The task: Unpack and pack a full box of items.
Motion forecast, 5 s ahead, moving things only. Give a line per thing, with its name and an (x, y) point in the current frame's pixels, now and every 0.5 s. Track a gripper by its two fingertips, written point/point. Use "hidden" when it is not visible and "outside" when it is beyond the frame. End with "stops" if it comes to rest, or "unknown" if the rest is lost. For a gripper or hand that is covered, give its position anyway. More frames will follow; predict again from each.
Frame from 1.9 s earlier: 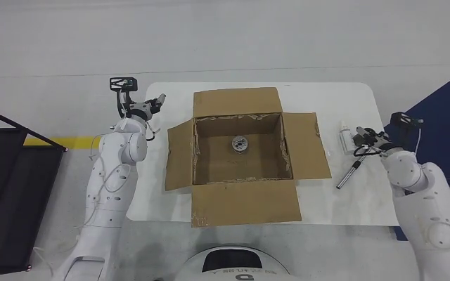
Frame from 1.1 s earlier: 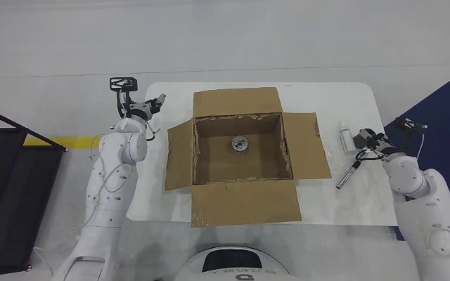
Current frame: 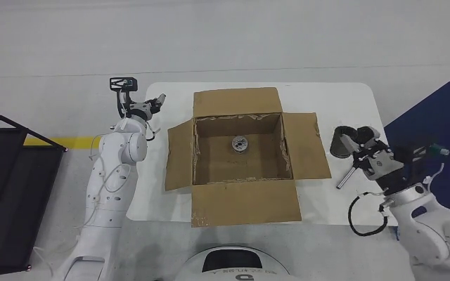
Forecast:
dark metal cylinder: (343, 142) (301, 157) (259, 173) (243, 179) stops
metal rod with black band: (354, 167) (354, 167) (354, 167) (354, 167) (354, 167) (355, 167) (358, 166) (361, 165) (337, 157) (307, 147) (277, 138)
robot's right gripper: (344, 133)/(358, 128) (267, 142)/(267, 142) (310, 124)/(310, 124) (371, 158)/(377, 159) (353, 155)/(364, 158) (352, 159)/(363, 162) (353, 160)/(361, 162) (361, 161)/(362, 161) (385, 146)/(385, 146) (353, 132)/(354, 131) (278, 130)/(279, 129)

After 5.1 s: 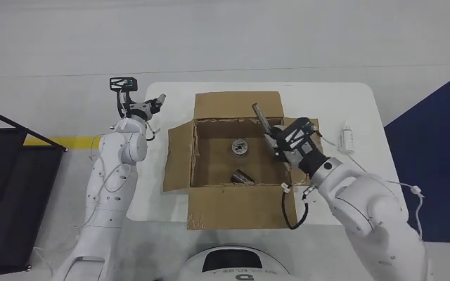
metal rod with black band: (271, 136) (244, 144) (237, 157) stops
small white bottle: (347, 139) (347, 139) (347, 139) (347, 139) (347, 139) (348, 138) (349, 136) (350, 133) (330, 136) (296, 144) (261, 152)
robot's right gripper: (268, 131)/(269, 130) (238, 141)/(239, 140) (231, 154)/(243, 137) (284, 138)/(321, 117) (340, 139)/(365, 140) (343, 136)/(361, 138) (344, 138)/(353, 139) (360, 128)/(365, 128) (302, 142)/(307, 136) (242, 155)/(247, 149) (240, 162)/(265, 132)

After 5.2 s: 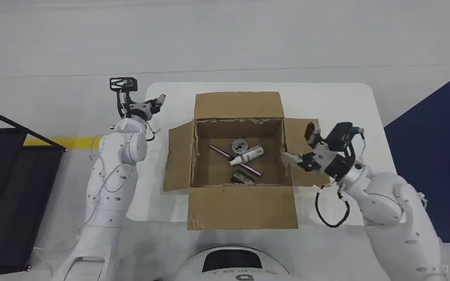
robot's left gripper: (126, 97)/(166, 96) (126, 97)/(166, 96) (126, 97)/(166, 96) (126, 97)/(166, 96) (117, 104)/(158, 105) (125, 124)/(161, 134) (144, 122)/(174, 125) (151, 113)/(173, 117) (176, 115)/(203, 128) (153, 98)/(182, 101) (161, 103)/(194, 112)
robot's right gripper: (277, 156)/(303, 126) (328, 153)/(346, 131) (311, 152)/(316, 146) (333, 154)/(308, 144) (267, 180)/(266, 161) (257, 183)/(261, 162) (260, 179)/(264, 159) (265, 174)/(268, 155) (298, 170)/(292, 147) (309, 178)/(302, 151) (309, 177)/(302, 151)

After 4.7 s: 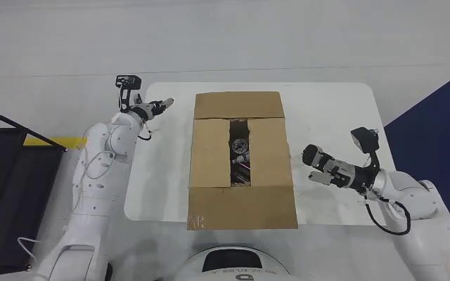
cardboard box: (240, 161) (240, 161) (241, 167) (241, 171) (241, 171) (241, 170) (241, 165) (241, 157) (241, 156) (242, 154) (243, 148)
robot's left gripper: (140, 99)/(174, 100) (171, 102)/(203, 109) (183, 95)/(208, 98) (182, 108)/(209, 122) (182, 110)/(209, 125) (182, 108)/(210, 122) (181, 109)/(208, 123) (174, 103)/(203, 113) (160, 97)/(190, 102) (162, 98)/(192, 104) (157, 97)/(187, 102)
robot's right gripper: (309, 177)/(302, 151) (309, 177)/(302, 151) (309, 177)/(302, 151) (309, 177)/(302, 151) (321, 183)/(315, 167) (295, 216)/(295, 205) (309, 193)/(284, 195) (300, 178)/(280, 177) (293, 179)/(275, 171) (279, 216)/(274, 207) (270, 181)/(266, 178)

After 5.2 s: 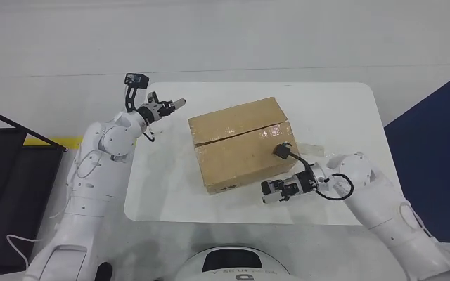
cardboard box: (243, 145) (243, 145) (242, 142) (240, 140) (240, 140) (240, 140) (240, 140) (240, 140) (236, 140) stops
clear tape strip: (309, 150) (309, 150) (309, 150) (308, 150) (308, 150) (308, 150) (308, 150) (307, 150) (303, 150) (299, 151) (298, 149)
robot's left gripper: (155, 97)/(186, 101) (156, 98)/(186, 101) (154, 100)/(184, 103) (151, 103)/(181, 104) (158, 95)/(189, 100) (162, 95)/(195, 100) stops
robot's right gripper: (263, 201)/(261, 191) (241, 203)/(239, 184) (225, 178)/(228, 160) (287, 173)/(263, 142) (359, 152)/(326, 124) (311, 146)/(331, 125) (295, 154)/(323, 131) (296, 156)/(329, 136) (275, 167)/(307, 142) (281, 162)/(315, 137) (291, 154)/(330, 135)

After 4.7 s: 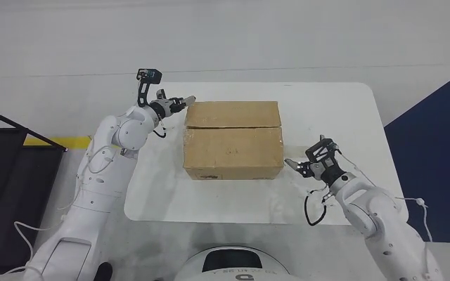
clear tape strip: (299, 151) (298, 148) (296, 136) (295, 124) (292, 129) (290, 129) (289, 129) (279, 125) (265, 131) (258, 131) (257, 131)
robot's left gripper: (164, 95)/(196, 98) (164, 95)/(196, 98) (164, 95)/(196, 98) (164, 95)/(196, 98) (164, 94)/(196, 98) (178, 99)/(209, 114) (185, 109)/(215, 127) stops
robot's right gripper: (282, 162)/(317, 137) (276, 157)/(309, 134) (269, 138)/(304, 119) (283, 119)/(325, 110) (288, 122)/(330, 115) (289, 124)/(333, 117) (287, 124)/(332, 116) (271, 127)/(317, 112) (239, 133)/(279, 111) (215, 140)/(249, 114) (201, 132)/(237, 103)

